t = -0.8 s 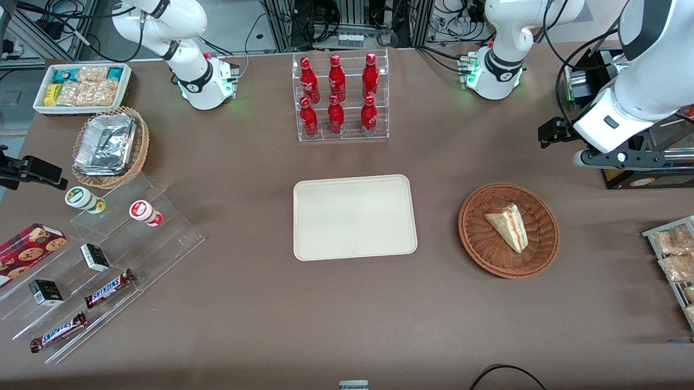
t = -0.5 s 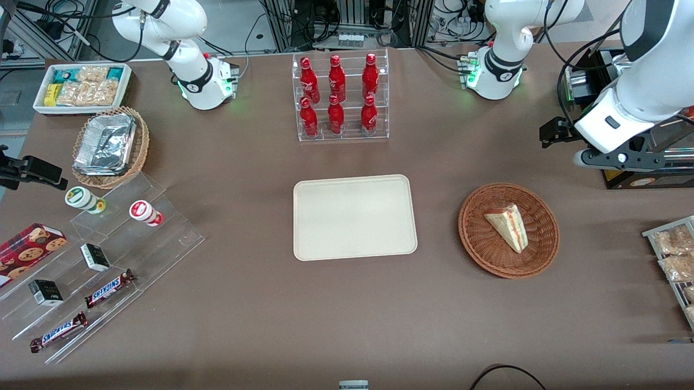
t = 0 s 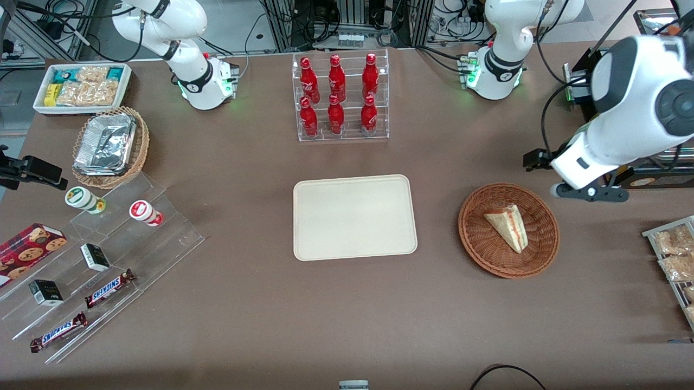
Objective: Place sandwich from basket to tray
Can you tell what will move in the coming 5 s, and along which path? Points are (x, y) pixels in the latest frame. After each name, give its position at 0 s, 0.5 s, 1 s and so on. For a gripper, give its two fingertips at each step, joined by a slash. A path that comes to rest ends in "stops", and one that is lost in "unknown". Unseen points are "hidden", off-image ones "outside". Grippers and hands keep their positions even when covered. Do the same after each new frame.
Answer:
triangular sandwich: (507, 227) (507, 227) (507, 227) (507, 227) (507, 227) (507, 227) (509, 226) (482, 218) (445, 212) (388, 215) (360, 216)
gripper: (529, 168)/(568, 171) (508, 193)/(542, 195) (503, 206)/(534, 201) (504, 224)/(523, 204) (499, 226)/(518, 206) (497, 226)/(515, 209) (504, 222)/(511, 215) (498, 214)/(503, 210) (443, 199)/(449, 197) (383, 200)/(388, 199) (351, 198)/(357, 197)

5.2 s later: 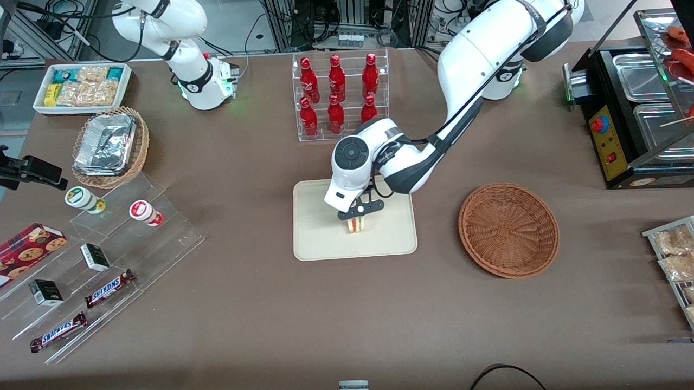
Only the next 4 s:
gripper: (350, 199)/(355, 197) (353, 207)/(358, 205) (352, 208)/(359, 205) (343, 210)/(370, 199) (362, 203)/(395, 194) (433, 212)/(468, 209) (500, 198)/(539, 202) (538, 168)/(579, 174) (573, 139)/(618, 143)

